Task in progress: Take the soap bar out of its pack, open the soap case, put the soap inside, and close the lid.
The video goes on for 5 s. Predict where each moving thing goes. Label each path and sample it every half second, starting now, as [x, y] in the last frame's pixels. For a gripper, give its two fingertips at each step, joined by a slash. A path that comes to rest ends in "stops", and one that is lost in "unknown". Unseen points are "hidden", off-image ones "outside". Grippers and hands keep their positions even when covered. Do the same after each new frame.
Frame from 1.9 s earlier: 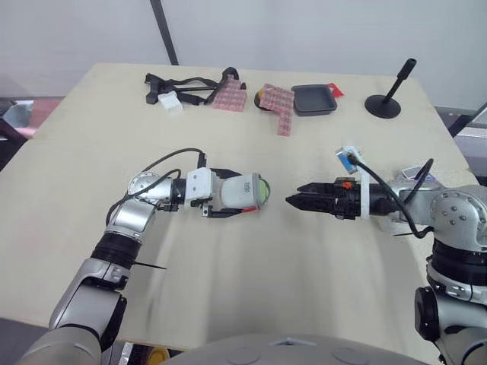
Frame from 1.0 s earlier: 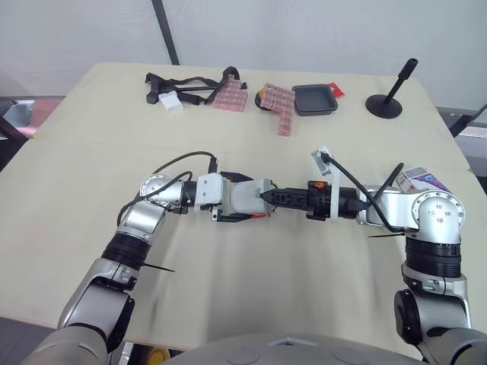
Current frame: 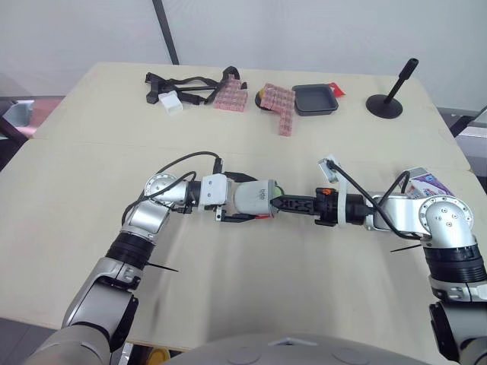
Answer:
grey soap case body with red loop: [255, 198] [255, 198] [256, 197] [255, 195] [258, 190] [283, 174] [294, 179] [297, 198] [295, 199] [292, 196] [288, 193]
green soap bar: [261, 198] [262, 198] [262, 197] [261, 195] [265, 189] [291, 171] [302, 176] [303, 195] [299, 197] [295, 194] [290, 192]
left gripper: [259, 181]/[256, 217] [259, 181]/[256, 217] [260, 179]/[258, 216] [260, 177]/[258, 215] [256, 175]/[255, 213] [243, 172]/[245, 207] [245, 171]/[248, 205] [255, 170]/[259, 205] [265, 172]/[269, 204] [275, 175]/[278, 203] [285, 178]/[288, 202]
right gripper: [269, 202]/[274, 205] [261, 208]/[267, 210] [256, 205]/[262, 208] [253, 203]/[260, 205] [259, 198]/[265, 199] [285, 182]/[290, 179] [299, 189]/[304, 178] [304, 211]/[311, 191] [300, 213]/[307, 192] [294, 210]/[302, 189] [288, 208]/[296, 186]

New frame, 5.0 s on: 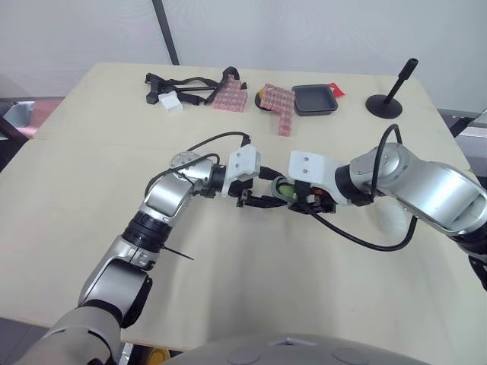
grey soap case body with red loop: [288, 193] [288, 193] [284, 189] [272, 183] [263, 195] [265, 198] [270, 199] [282, 198] [293, 197] stops
green soap bar: [290, 192] [290, 192] [286, 187] [274, 179] [264, 190] [266, 194] [271, 196] [283, 195] [294, 193] stops
pale grey soap case lid: [393, 218] [393, 218] [393, 218] [393, 218] [393, 218] [394, 218] [387, 212] [366, 195] [344, 178] [320, 183] [306, 190]
left gripper: [285, 178]/[288, 202] [284, 179]/[287, 202] [279, 175]/[283, 197] [264, 169]/[271, 190] [255, 181]/[262, 202] [257, 184]/[263, 206] [262, 186]/[268, 208] [273, 184]/[279, 207] [284, 182]/[291, 205] stops
right gripper: [288, 208]/[296, 186] [288, 208]/[296, 186] [297, 208]/[306, 182] [321, 206]/[333, 176] [354, 207]/[367, 182] [375, 217]/[385, 195] [372, 217]/[381, 197] [353, 204]/[362, 184] [334, 191]/[343, 170] [314, 196]/[322, 176] [301, 203]/[310, 182]

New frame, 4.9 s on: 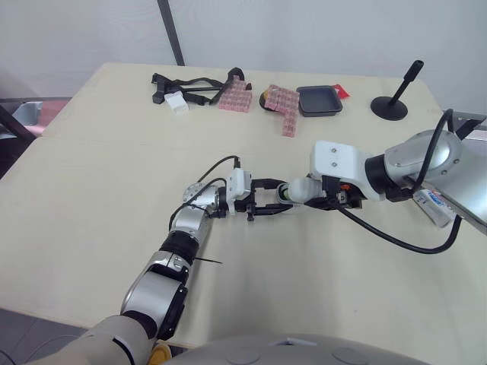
pale grey soap case lid: [307, 190] [299, 189] [298, 189] [297, 190] stops
right gripper: [303, 203]/[311, 182] [296, 201]/[304, 182] [295, 201]/[303, 182] [294, 205]/[302, 178] [299, 194]/[304, 170] [303, 175]/[306, 164] [302, 173]/[303, 170] [296, 188]/[298, 185] [293, 192]/[294, 189] [294, 187]/[295, 184] [301, 179]/[303, 176]

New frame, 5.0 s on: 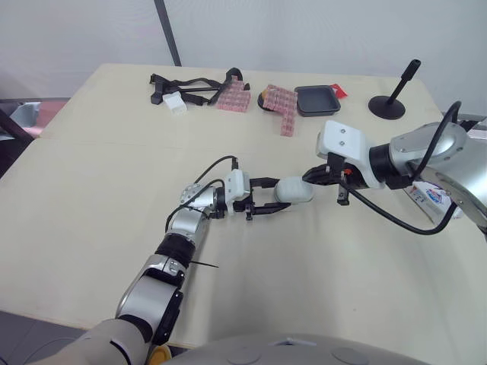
pale grey soap case lid: [294, 189] [293, 189] [292, 189] [293, 189] [293, 189] [293, 189] [293, 189] [292, 189] [291, 188] [289, 185] [286, 181]
left gripper: [285, 182]/[291, 204] [283, 182]/[290, 204] [282, 182]/[289, 204] [284, 182]/[290, 204] [284, 181]/[291, 203] [283, 181]/[290, 203] [283, 181]/[290, 203] [282, 180]/[289, 202] [281, 180]/[288, 202] [279, 179]/[286, 201] [277, 177]/[284, 196]

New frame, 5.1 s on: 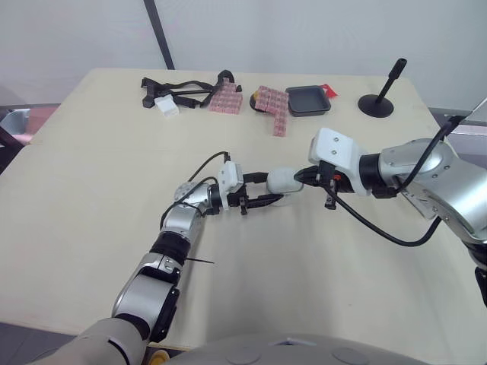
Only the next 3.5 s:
grey soap case body with red loop: [285, 190] [283, 189] [285, 186] [281, 187] [258, 203] [255, 211] [263, 213] [272, 216]
pale grey soap case lid: [285, 180] [284, 179] [284, 172] [279, 168] [257, 176] [256, 181] [267, 186] [278, 191]
left gripper: [276, 176]/[284, 195] [275, 175]/[282, 194] [275, 170]/[284, 188] [270, 168]/[279, 184] [250, 181]/[257, 193] [249, 192]/[255, 196] [261, 194]/[267, 196] [273, 196]/[279, 196]
right gripper: [293, 178]/[294, 175] [292, 177]/[294, 174] [289, 165]/[291, 162] [289, 155]/[292, 150] [303, 164]/[313, 147] [315, 201]/[332, 170] [317, 201]/[335, 170] [319, 201]/[338, 170]

